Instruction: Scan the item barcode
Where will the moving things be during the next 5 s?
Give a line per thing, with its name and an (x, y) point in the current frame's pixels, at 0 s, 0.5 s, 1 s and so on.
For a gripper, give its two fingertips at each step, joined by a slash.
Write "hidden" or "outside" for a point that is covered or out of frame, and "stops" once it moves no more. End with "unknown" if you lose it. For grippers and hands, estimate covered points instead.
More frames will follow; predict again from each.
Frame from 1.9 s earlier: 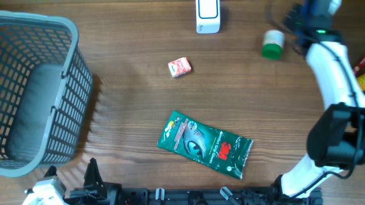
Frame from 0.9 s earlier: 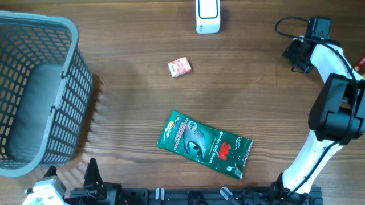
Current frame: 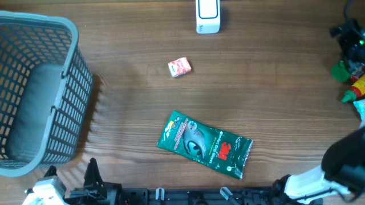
small pink tissue pack: (180, 67) (180, 67) (180, 67) (181, 70) (190, 83) (211, 104) (216, 86) (226, 32) (239, 3) (268, 5) (297, 7)
robot's right gripper: (330, 28)/(342, 53) (200, 49)/(223, 47) (180, 56)/(198, 51) (177, 66)/(185, 64) (202, 74)/(203, 75) (221, 110)/(222, 111) (220, 84)/(221, 84) (238, 18)/(239, 18) outside (213, 4)/(214, 3) (305, 2)/(307, 2)

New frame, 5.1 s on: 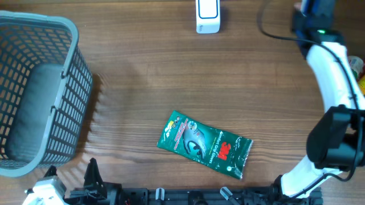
small pink tissue pack: (301, 7) (330, 76) (330, 89) hidden (330, 89) stops
green 3M gloves package: (205, 144) (205, 144) (205, 144) (205, 144) (205, 144) (206, 139) (208, 127) (211, 114) (211, 112) (211, 117) (182, 116)
robot's right gripper: (316, 22)/(317, 22) (336, 90)/(337, 91) (343, 49)/(361, 75) (208, 95)/(229, 93) (175, 155)/(199, 140) (185, 163)/(207, 148) (196, 147)/(196, 146) (179, 111)/(205, 104) (189, 113)/(212, 103) (197, 113)/(197, 113) (167, 105)/(167, 105)

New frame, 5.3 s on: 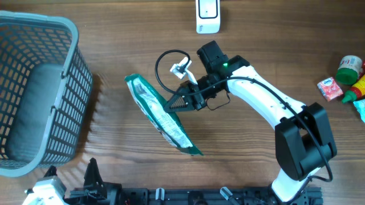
green 3M gloves package: (161, 114) (157, 113) (171, 117) (185, 107) (220, 74) (226, 55) (226, 41) (277, 45) (326, 61) (322, 60) (322, 60)
robot's right gripper: (165, 109)/(165, 109) (167, 113)/(167, 112) (171, 107)/(171, 107) (178, 102)/(178, 102) (220, 65)/(220, 65) (221, 31)/(221, 31) (214, 28)/(215, 28) (293, 27)/(294, 27) (325, 33)/(346, 49) (357, 1)/outside (344, 79)/outside

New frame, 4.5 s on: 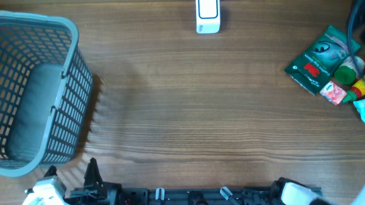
robot's right gripper: (357, 1)/outside (344, 79)/outside (304, 104)/(356, 88) (275, 176)/(332, 150) (261, 146)/(298, 112) (254, 128)/(292, 102) (263, 112)/(301, 97) (272, 104)/(307, 96) (267, 104)/(296, 102) (269, 104)/(297, 105) (272, 103)/(299, 106)

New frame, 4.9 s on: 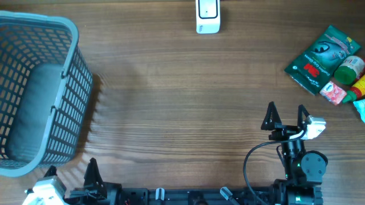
robot's left gripper: (55, 166)/(93, 158) (55, 166)/(93, 158) (55, 166)/(93, 158) (55, 166)/(93, 158) (54, 162)/(92, 153) (78, 120)/(112, 115) (89, 111)/(118, 106) stops
robot's right gripper: (272, 103)/(299, 106) (272, 103)/(299, 106) (272, 103)/(299, 106) (272, 103)/(299, 106) (272, 103)/(299, 106) (272, 103)/(299, 106) (272, 103)/(299, 106) (272, 103)/(299, 106) (272, 103)/(299, 106) (269, 103)/(296, 105) (262, 106)/(292, 103)

